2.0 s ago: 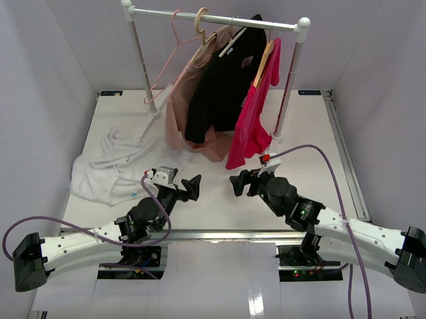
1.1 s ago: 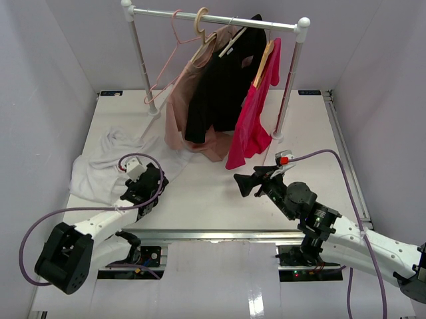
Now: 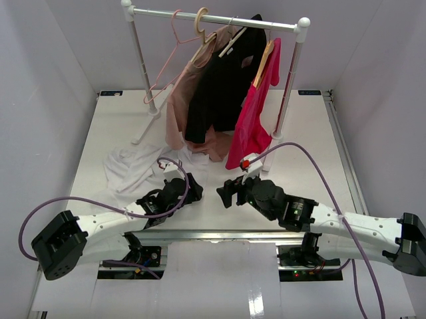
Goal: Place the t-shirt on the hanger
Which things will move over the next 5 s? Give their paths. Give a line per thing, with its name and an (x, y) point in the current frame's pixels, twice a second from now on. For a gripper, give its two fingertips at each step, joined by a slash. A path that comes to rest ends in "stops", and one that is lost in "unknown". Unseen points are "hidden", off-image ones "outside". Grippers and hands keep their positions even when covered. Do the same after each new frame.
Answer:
white t-shirt: (143, 181) (143, 184) (143, 186) (143, 186) (143, 186) (151, 188) (159, 189) (164, 191) (170, 193) (177, 195) (182, 198)
robot's left gripper: (189, 190)/(201, 187) (166, 188)/(180, 183) (155, 197)/(167, 191) (152, 197)/(164, 190) (151, 197)/(163, 189) (154, 198)/(163, 193) (170, 196)/(184, 193) (176, 197)/(191, 197) (186, 186)/(186, 186) (177, 188)/(191, 189) (161, 139)/(181, 137)
robot's right gripper: (218, 188)/(236, 178) (203, 193)/(216, 185) (191, 194)/(200, 187) (194, 190)/(202, 184) (195, 191)/(202, 186) (203, 187)/(203, 187) (210, 182)/(210, 182) (211, 182)/(211, 182) (216, 188)/(216, 188) (222, 191)/(222, 191) (228, 188)/(228, 188)

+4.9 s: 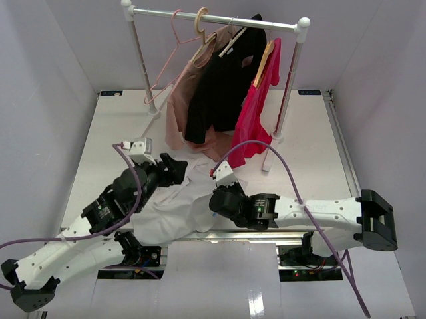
white t-shirt: (182, 197) (183, 199) (184, 199) (184, 199) (184, 199) (184, 199) (184, 199) (185, 199) (187, 199) (189, 199) (204, 201)
pink wire hanger: (178, 58) (178, 58) (178, 58) (178, 58) (178, 58) (179, 56) (175, 59) (171, 59) (149, 66) (132, 75) (159, 121)
robot's left gripper: (168, 162)/(186, 162) (134, 82)/(160, 80) (126, 68)/(143, 68) (140, 67)/(154, 73) (153, 72)/(164, 78) (158, 76)/(170, 81) (158, 74)/(166, 78) (164, 75)/(164, 75) (146, 61)/(146, 61) (125, 97)/(125, 97) (125, 149)/(125, 149)
robot's right gripper: (228, 188)/(228, 188) (230, 193)/(230, 193) (233, 192)/(233, 192) (232, 194)/(232, 194) (231, 195)/(231, 195) (231, 196)/(231, 196) (230, 197)/(230, 197) (230, 197)/(230, 197) (231, 196)/(231, 196) (234, 192)/(234, 191) (242, 182)/(242, 182)

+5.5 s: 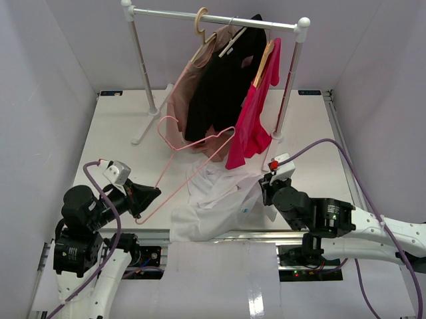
white t-shirt: (218, 203) (226, 200) (235, 195) (238, 194) (238, 194) (238, 193) (241, 193) (248, 195) (251, 195) (249, 194) (248, 193)
pink wire hanger: (184, 163) (195, 178) (201, 189) (201, 184) (202, 181) (205, 174) (210, 171) (217, 173) (223, 172) (229, 174) (233, 174)
robot's left gripper: (160, 190)/(160, 190) (170, 211)/(170, 211) (171, 211)/(171, 211) (173, 203)/(173, 203) (173, 200)/(173, 200) (174, 192)/(174, 192) (181, 191)/(181, 191) (183, 195)/(183, 195) (190, 180)/(190, 180) (190, 179)/(190, 179) (207, 182)/(207, 182)
robot's right gripper: (260, 179)/(260, 179) (271, 170)/(271, 170) (275, 159)/(275, 159) (271, 155)/(272, 155) (271, 154)/(271, 154) (269, 153)/(269, 153) (266, 155)/(266, 154) (282, 150)/(282, 150) (270, 156)/(270, 156) (267, 157)/(267, 157) (259, 159)/(259, 159)

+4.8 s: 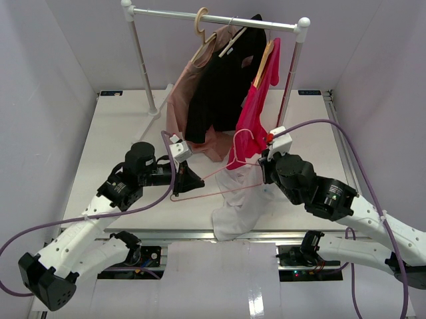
white t-shirt: (248, 193) (248, 191) (248, 189) (250, 188) (255, 188) (256, 190) (256, 195) (258, 197) stops
pink wire hanger: (233, 175) (232, 173) (231, 171) (236, 170) (252, 170) (256, 174) (256, 181) (258, 188) stops
robot's left gripper: (204, 183)/(204, 183) (212, 182)/(212, 182) (203, 183)/(203, 183) (206, 178)/(206, 178) (226, 184)/(226, 184) (231, 187)/(231, 187) (228, 197)/(228, 197) (230, 202)/(230, 202) stops
robot's right gripper: (260, 159)/(260, 159) (264, 159)/(264, 159) (277, 154)/(277, 154) (272, 155)/(272, 155) (269, 156)/(269, 156) (259, 158)/(259, 158) (254, 164)/(264, 160) (266, 162)/(276, 157) (293, 166)/(300, 166) (301, 176)/(308, 176) (295, 180)/(302, 180)

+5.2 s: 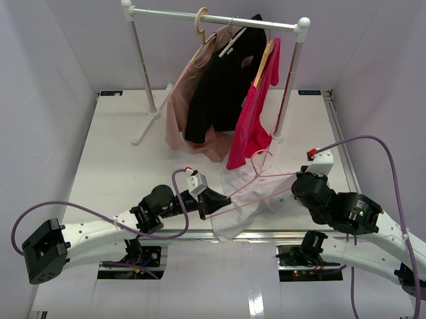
white t-shirt: (260, 197) (264, 195) (264, 193) (264, 191) (258, 198) (258, 201) (258, 205) (258, 207) (258, 208) (258, 209) (253, 210)
pink wire hanger: (258, 187) (256, 187) (252, 187) (249, 188) (249, 198) (247, 200) (244, 205) (241, 207) (241, 207) (241, 208) (251, 192)
robot's left gripper: (231, 201)/(231, 201) (231, 202)/(231, 202) (232, 201)/(232, 201) (228, 203)/(228, 203) (226, 209)/(226, 209) (223, 212)/(223, 212) (219, 216)/(219, 216) (217, 218)/(217, 218) (217, 218)/(217, 218) (218, 217)/(218, 217) (218, 179)/(223, 193)
robot's right gripper: (298, 178)/(298, 178) (281, 172)/(281, 172) (252, 175)/(252, 175) (244, 178)/(246, 177) (257, 165)/(269, 148) (272, 194)/(276, 174) (269, 206)/(271, 186) (266, 205)/(267, 193) (248, 198)/(249, 194) (244, 198)/(244, 197) (255, 181)/(255, 180)

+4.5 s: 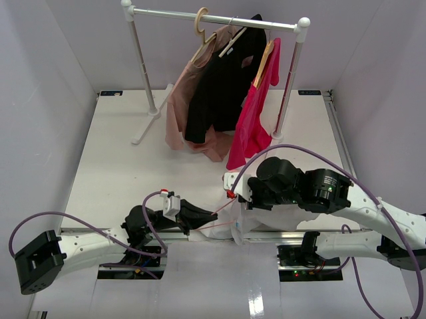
white t-shirt: (258, 209) (253, 210) (254, 208) (253, 206) (248, 205) (248, 206) (248, 206) (250, 201) (248, 202) (245, 202) (238, 199)
pink wire hanger: (241, 208) (251, 192) (247, 179) (244, 170) (239, 166) (238, 165) (248, 173) (254, 186) (254, 189) (253, 191) (251, 189)
robot's left gripper: (218, 217)/(218, 217) (219, 181)/(224, 196) (214, 196)/(220, 203) (223, 197)/(230, 201) (228, 191)/(235, 193) (231, 201)/(238, 202) (217, 184)/(217, 184) (208, 171)/(208, 171) (205, 167)/(205, 167) (194, 158)/(194, 158) (192, 151)/(192, 151)
robot's right gripper: (243, 198)/(243, 197) (253, 183)/(254, 182) (258, 171)/(258, 171) (252, 167)/(252, 167) (244, 164)/(244, 164) (244, 163)/(244, 163) (259, 172)/(259, 172) (263, 185)/(263, 185) (262, 191)/(262, 191) (264, 193)/(264, 193) (264, 189)/(264, 189)

